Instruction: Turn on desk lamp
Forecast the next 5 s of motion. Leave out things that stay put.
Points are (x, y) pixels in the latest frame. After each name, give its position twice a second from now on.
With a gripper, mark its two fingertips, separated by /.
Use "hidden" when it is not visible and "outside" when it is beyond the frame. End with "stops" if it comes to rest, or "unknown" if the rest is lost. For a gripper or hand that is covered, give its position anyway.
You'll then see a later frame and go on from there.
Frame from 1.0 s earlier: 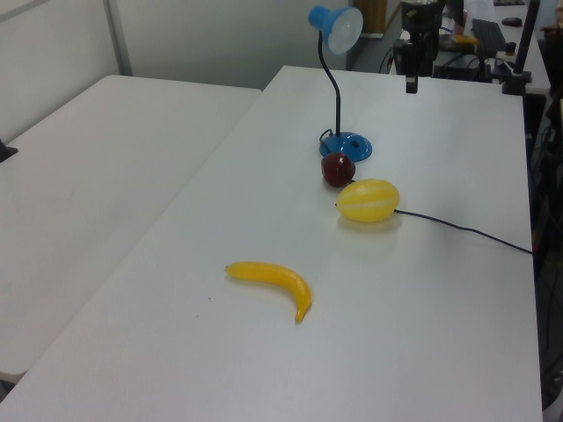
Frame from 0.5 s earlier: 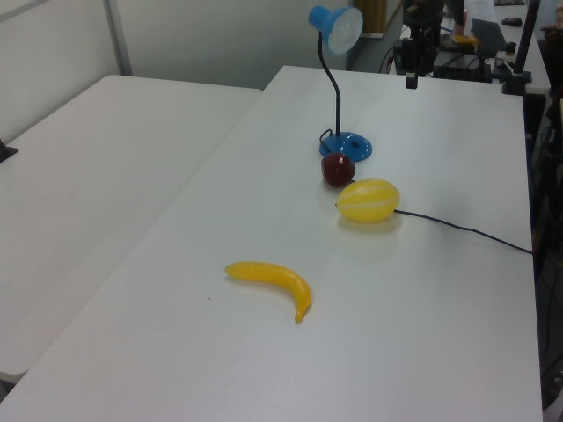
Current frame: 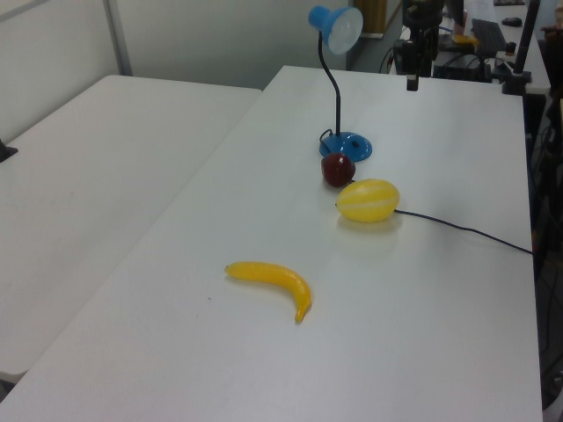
gripper: (425, 76)/(413, 89) (413, 86)/(412, 87) (385, 99)/(385, 99) (367, 112)/(367, 112) (357, 121)/(357, 121) (357, 131)/(357, 131) (359, 140)/(358, 140) (355, 140)/(355, 140) (352, 136)/(352, 136) (351, 141)/(351, 141) (351, 141)/(350, 141)

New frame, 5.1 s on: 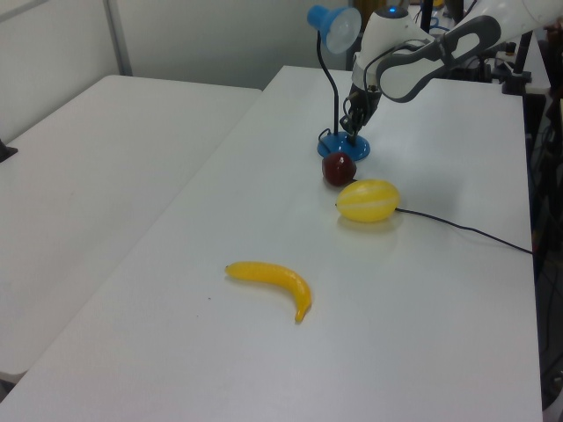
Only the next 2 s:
gripper: (351, 141)/(350, 141) (348, 141)/(348, 141) (352, 141)/(352, 142) (379, 121)/(378, 121) (410, 92)/(398, 106)

